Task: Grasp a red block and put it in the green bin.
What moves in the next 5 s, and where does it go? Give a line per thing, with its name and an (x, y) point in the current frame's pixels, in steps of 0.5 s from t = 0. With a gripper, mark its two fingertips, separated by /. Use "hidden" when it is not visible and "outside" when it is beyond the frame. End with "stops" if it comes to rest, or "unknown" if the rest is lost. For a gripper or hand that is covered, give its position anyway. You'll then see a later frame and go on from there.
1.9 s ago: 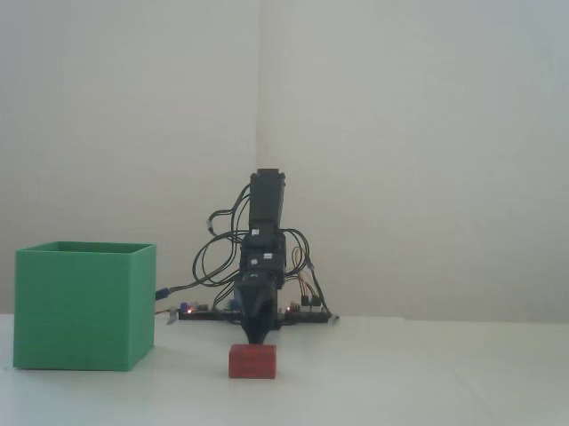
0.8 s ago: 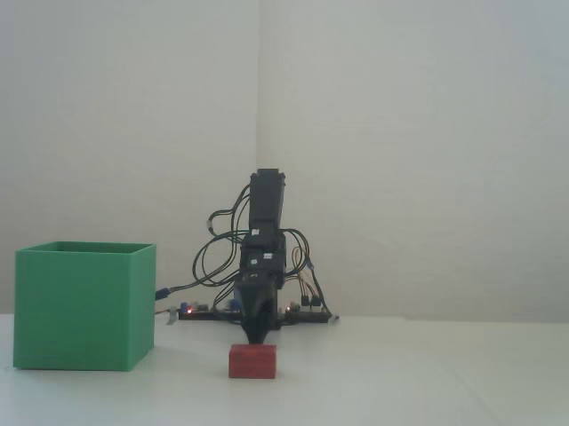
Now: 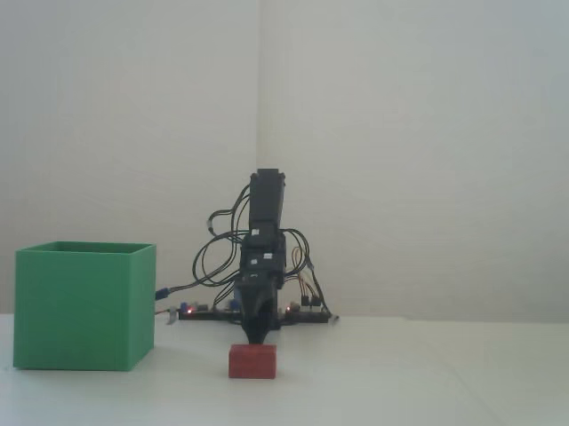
red block: (252, 361) (252, 361) (252, 361) (252, 361) (252, 361) (252, 361) (252, 361) (252, 361) (252, 361) (248, 308) (240, 219)
black robot gripper: (255, 343)/(256, 342) (255, 343)/(256, 342) (264, 326)/(264, 326) (288, 274)/(287, 275) (311, 267)/(294, 277) (298, 282)/(283, 295) (276, 299)/(270, 313) (262, 323)/(261, 333) (260, 358)/(259, 357) (254, 314)/(253, 316) (243, 216)/(244, 231)

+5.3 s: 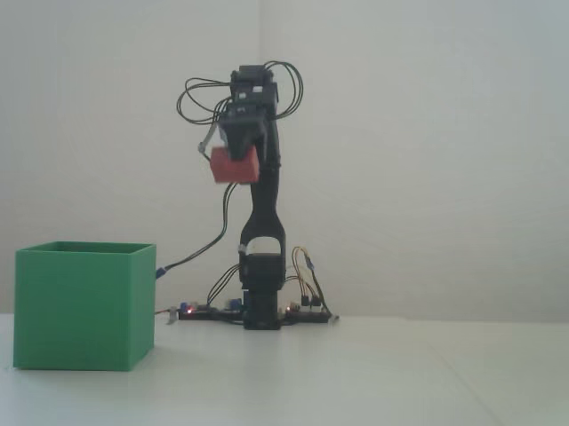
red block: (235, 165) (195, 178) (122, 219) (72, 209) (66, 212) (61, 215) hidden hidden hidden hidden hidden
black robot gripper: (237, 158)/(239, 180) (195, 171)/(204, 194) (114, 214)/(135, 237) (60, 202)/(85, 227) (54, 201)/(81, 228) (50, 192)/(74, 223) (95, 189)/(110, 223) (206, 223)/(210, 252) (258, 314)/(259, 315) (260, 334)/(259, 332) (260, 345)/(259, 343)

